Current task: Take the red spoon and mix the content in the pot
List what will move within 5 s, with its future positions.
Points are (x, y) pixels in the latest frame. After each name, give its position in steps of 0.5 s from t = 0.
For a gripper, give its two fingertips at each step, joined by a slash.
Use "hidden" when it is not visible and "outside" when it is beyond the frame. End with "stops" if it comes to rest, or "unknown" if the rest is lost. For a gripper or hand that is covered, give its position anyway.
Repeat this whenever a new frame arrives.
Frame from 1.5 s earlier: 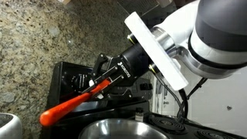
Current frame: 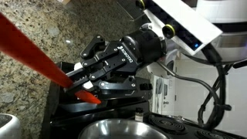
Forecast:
red spoon: (37, 60) (52, 50) (66, 52) (67, 52) (69, 56) (72, 60) (74, 63) (75, 65) (77, 64) (81, 69) (85, 80)
gripper: (67, 90)/(63, 83) (64, 84)/(61, 76) (70, 79)/(67, 72) (76, 82)/(75, 76) (76, 83)/(74, 77) (72, 78)/(72, 73) (76, 79)/(76, 75) (75, 73)/(76, 70) (78, 65)/(79, 62) (75, 71)/(76, 69) (82, 81)/(83, 79)

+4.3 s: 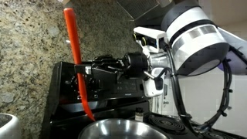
red spoon: (78, 64) (83, 75) (90, 87) (99, 96) (108, 99) (117, 105) (122, 112) (121, 113) (114, 107) (104, 97) (84, 89)
gripper: (75, 69)/(76, 66) (78, 74)/(79, 72) (88, 91)/(88, 88) (96, 97)/(97, 95) (104, 97)/(104, 95) (114, 104)/(113, 102) (122, 117)/(121, 115) (124, 121)/(121, 118) (119, 120)/(115, 117) (111, 110)/(107, 107) (91, 108)/(87, 106)

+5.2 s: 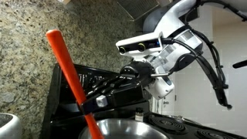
red spoon: (75, 87) (77, 83) (80, 79) (84, 80) (90, 92) (100, 97) (107, 102) (113, 107) (118, 112) (118, 104) (121, 97)
stainless steel pot: (124, 131) (124, 131) (124, 131) (124, 131) (124, 131) (124, 131) (126, 131) (129, 131) (132, 131) stops
gripper: (82, 108)/(78, 106) (69, 80)/(67, 78) (73, 71)/(72, 70) (81, 80)/(80, 79) (86, 92)/(85, 90) (97, 94)/(96, 92) (104, 98)/(103, 97) (109, 104)/(107, 103) (114, 112)/(113, 111) (113, 105)/(111, 104) (117, 91)/(115, 91)

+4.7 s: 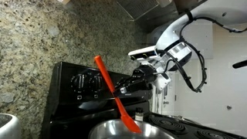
red spoon: (117, 97) (124, 98) (129, 109) (124, 114) (118, 117) (108, 110) (99, 103) (95, 94) (102, 91) (109, 93) (114, 101)
gripper: (113, 95)/(111, 94) (121, 96)/(118, 95) (128, 110)/(125, 109) (132, 122)/(128, 121) (127, 134)/(122, 131) (120, 129)/(115, 127) (105, 120)/(100, 117) (92, 94)/(89, 91) (98, 85)/(96, 83) (107, 92)/(105, 90) (111, 99)/(110, 98)

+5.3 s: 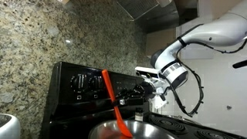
red spoon: (117, 105) (118, 92) (119, 78) (123, 77) (125, 80) (131, 82) (139, 85) (147, 93) (156, 102) (161, 109) (167, 112)
gripper: (113, 103)/(111, 102) (112, 92)/(110, 91) (117, 78)/(115, 77) (120, 77)/(119, 75) (122, 81)/(121, 79) (128, 84)/(127, 82) (136, 86)/(135, 84) (144, 95)/(143, 93) (153, 105)/(152, 103) (159, 113)/(158, 111) (165, 115)/(164, 113)

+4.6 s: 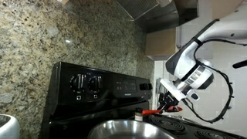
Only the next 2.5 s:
red spoon: (161, 111) (168, 113) (172, 117) (176, 122) (184, 127) (188, 132)
gripper: (160, 114)/(158, 111) (167, 116)/(165, 114) (172, 118)/(170, 117) (176, 126)/(173, 124) (180, 133)/(176, 131) (185, 134)/(174, 130)

